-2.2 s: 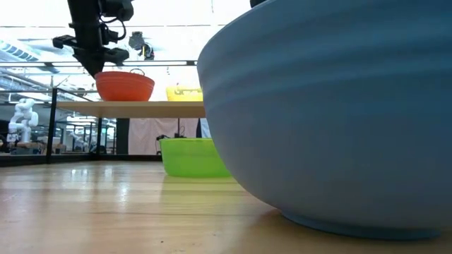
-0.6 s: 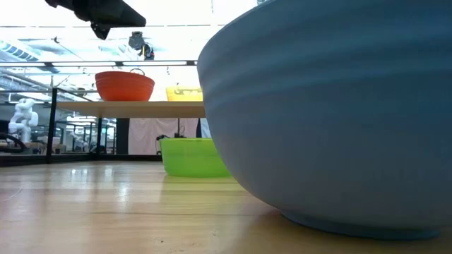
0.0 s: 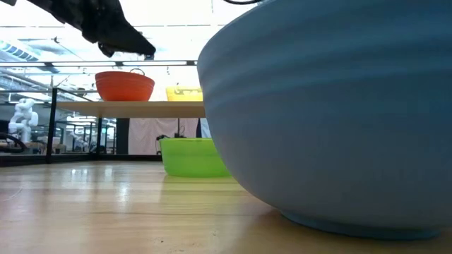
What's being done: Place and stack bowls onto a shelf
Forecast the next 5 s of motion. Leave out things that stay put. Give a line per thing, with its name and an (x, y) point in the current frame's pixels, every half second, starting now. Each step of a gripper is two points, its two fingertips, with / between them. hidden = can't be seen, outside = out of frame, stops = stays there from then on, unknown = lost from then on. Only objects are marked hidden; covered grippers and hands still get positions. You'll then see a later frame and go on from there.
pink bowl: hidden hidden (219, 56) (209, 39) (203, 32) (197, 31) (176, 24) (159, 23) (146, 30) (128, 52) (125, 64)
robot's left gripper: (155, 53)/(155, 52) (166, 49)/(165, 44) outside (182, 10)/outside outside (161, 3)/(157, 1) outside (151, 5)/(150, 5) (152, 24)/(152, 24) (141, 50)/(142, 50) (141, 62)/(142, 62)
robot's right gripper: (268, 134)/(268, 134) (240, 85)/(240, 85) (227, 18)/(227, 18) outside outside outside outside outside outside outside outside

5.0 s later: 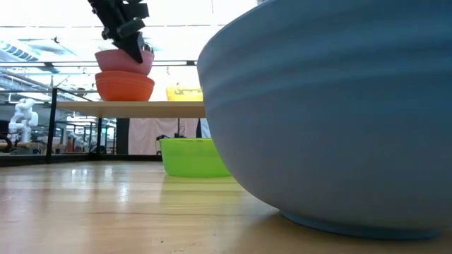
pink bowl: (125, 64) (124, 73) (119, 78) stops
robot's left gripper: (141, 62)/(142, 62) (143, 72)/(144, 72) (140, 72)/(146, 72) (137, 60)/(142, 61) (139, 63)/(142, 63) (139, 64)/(142, 65) (140, 68)/(143, 69) (146, 40)/(148, 39) (146, 15)/(144, 10) (124, 39)/(119, 34) (116, 57)/(112, 53)
robot's right gripper: outside outside outside outside outside outside outside outside/(251, 1) (275, 6)/(275, 26) (209, 54)/(215, 65) (202, 115)/(205, 116)

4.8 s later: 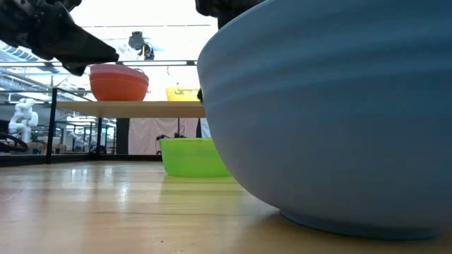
lime green bowl: (202, 157) (202, 157) (220, 155) (215, 74) (207, 29) (198, 38) (195, 61) (193, 80) (196, 87) (197, 92) (197, 92)
robot's left gripper: (118, 57)/(114, 53) (115, 57)/(112, 53) (115, 58)/(112, 53) (114, 63)/(111, 59) (118, 79)/(114, 75) (121, 76)/(118, 72) stops
robot's right gripper: (199, 93)/(203, 98) (207, 137)/(209, 136) (216, 146)/(216, 146) (195, 33)/(195, 33) (196, 5)/(196, 5) (187, 20)/(187, 20) (185, 46)/(185, 46) (183, 66)/(183, 66) (185, 74)/(186, 74) (181, 67)/(183, 67) (170, 32)/(172, 34)

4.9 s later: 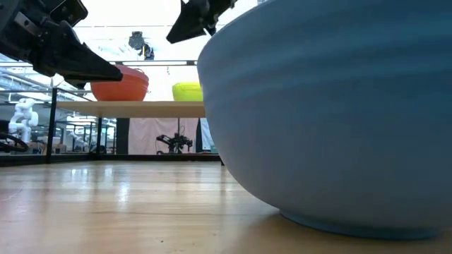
teal bowl: hidden hidden hidden hidden hidden hidden hidden (223, 18) (186, 20) (174, 35) (175, 35)
robot's left gripper: (122, 77)/(119, 74) (115, 76)/(111, 71) (114, 74)/(109, 70) (117, 75)/(113, 70) (115, 82)/(111, 78) (111, 94)/(107, 92) (136, 55)/(125, 45) outside outside outside (123, 1)/outside
robot's right gripper: (170, 36)/(172, 38) (213, 24)/(216, 28) (307, 61)/(309, 68) (441, 83)/(431, 89) outside/(446, 121) (392, 122)/(391, 122) (289, 54)/(289, 54) outside outside outside outside

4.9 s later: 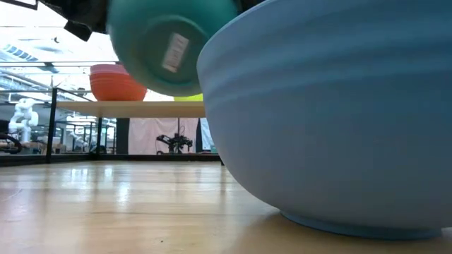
teal bowl: (174, 34) (182, 39) (170, 38) (150, 20) (131, 28) (115, 49) (116, 57) (117, 61) (119, 66) (120, 71) (123, 73)
robot's left gripper: outside (136, 10)/(135, 10) (146, 16)/(144, 15) outside (135, 29)/(134, 28) (125, 47)/(125, 48) (128, 57)/(128, 57) (129, 58)/(130, 58) (133, 65)/(135, 65) (141, 60)/(143, 60) (144, 59)/(146, 59)
robot's right gripper: outside outside outside outside outside/(257, 8) stops

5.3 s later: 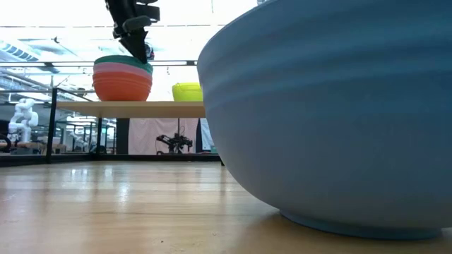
robot's left gripper: (143, 63)/(145, 63) (143, 50)/(145, 50) (149, 60)/(149, 60) (149, 61)/(149, 61) (149, 65)/(149, 65) (139, 27)/(139, 26) (123, 14)/(121, 12) (114, 7)/(110, 5) (120, 17)/(117, 14) (126, 21)/(122, 18) (127, 20)/(123, 17)
robot's right gripper: outside/(257, 7) outside/(257, 7) outside/(257, 7) outside/(257, 6) outside/(257, 6) outside/(258, 9) outside outside outside outside outside

